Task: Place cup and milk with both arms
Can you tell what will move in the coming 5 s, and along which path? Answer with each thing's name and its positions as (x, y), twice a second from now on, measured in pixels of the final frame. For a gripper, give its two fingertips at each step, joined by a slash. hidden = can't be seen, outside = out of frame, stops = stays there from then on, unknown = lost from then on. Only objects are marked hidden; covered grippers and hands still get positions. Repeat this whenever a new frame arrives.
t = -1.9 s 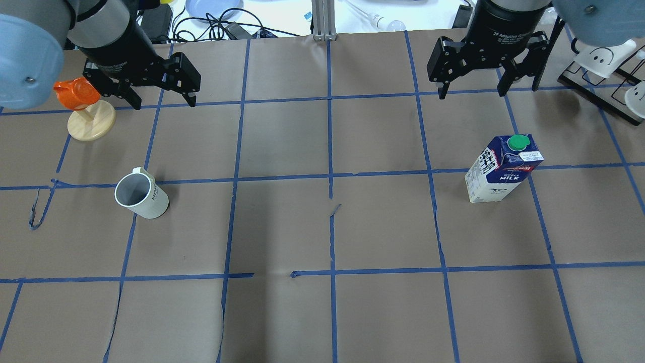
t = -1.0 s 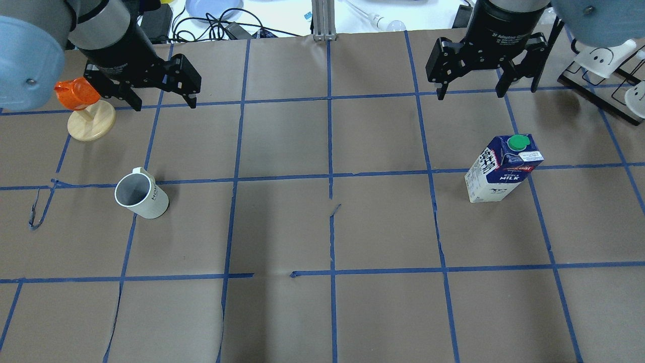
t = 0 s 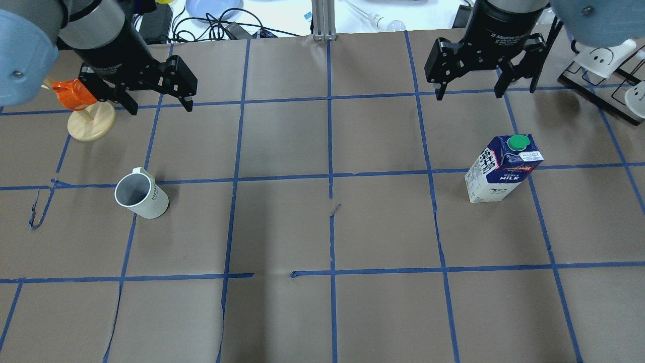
white mug: (142, 195) (142, 195) (142, 195) (142, 195) (142, 195) (142, 195) (149, 190) (159, 184) (224, 174) (284, 179) (311, 187)
robot's left gripper: (138, 111)/(189, 107) (135, 116)/(186, 112) (123, 117)/(174, 114) (92, 153)/(136, 150) (123, 183)/(161, 180) (138, 196)/(171, 193) (153, 197)/(158, 196) (165, 179)/(167, 179) (238, 165)/(239, 165) (305, 169)/(307, 168) (326, 180)/(327, 180)
robot's right gripper: (440, 96)/(495, 94) (440, 97)/(495, 95) (446, 98)/(499, 97) (480, 116)/(528, 115) (488, 133)/(533, 130) (497, 138)/(541, 135) (495, 148)/(538, 145) (492, 159)/(533, 157) (495, 161)/(525, 160) (501, 159)/(522, 158) (502, 153)/(524, 152)

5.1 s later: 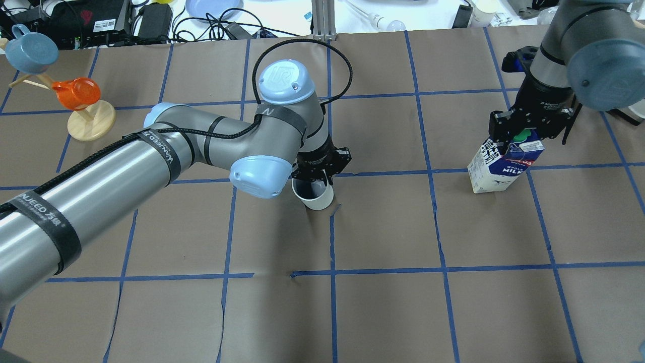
blue and white milk carton: (504, 160) (483, 152) (441, 159) (397, 167) (364, 175) (358, 179) stops
robot's left gripper: (327, 182)/(329, 181) (326, 182)/(336, 179) (285, 148)/(315, 139) (199, 128)/(234, 123) (164, 120)/(201, 116) (156, 114)/(196, 111) (159, 116)/(199, 113) (159, 115)/(199, 112) (158, 116)/(198, 113) (157, 117)/(197, 114) (140, 115)/(186, 113)
robot's right gripper: (502, 151)/(524, 150) (481, 142)/(502, 140) (428, 143)/(451, 142) (382, 152)/(404, 153) (355, 166)/(377, 167) (349, 169)/(371, 171) (344, 169)/(375, 171) (341, 155)/(384, 158) (373, 111)/(421, 112) (448, 87)/(500, 84) (471, 95)/(525, 92)

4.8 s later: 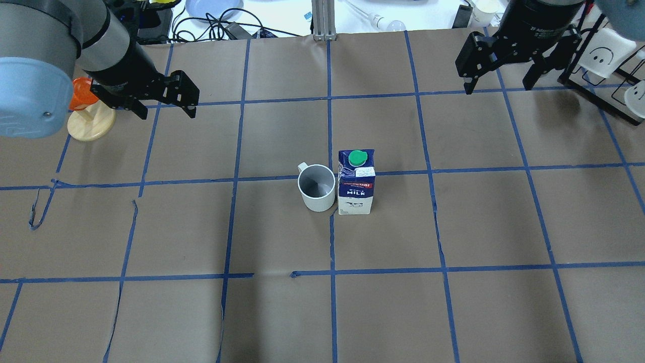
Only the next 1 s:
robot's left gripper: (148, 115)/(192, 113) (135, 116)/(184, 115) (134, 122)/(184, 120)

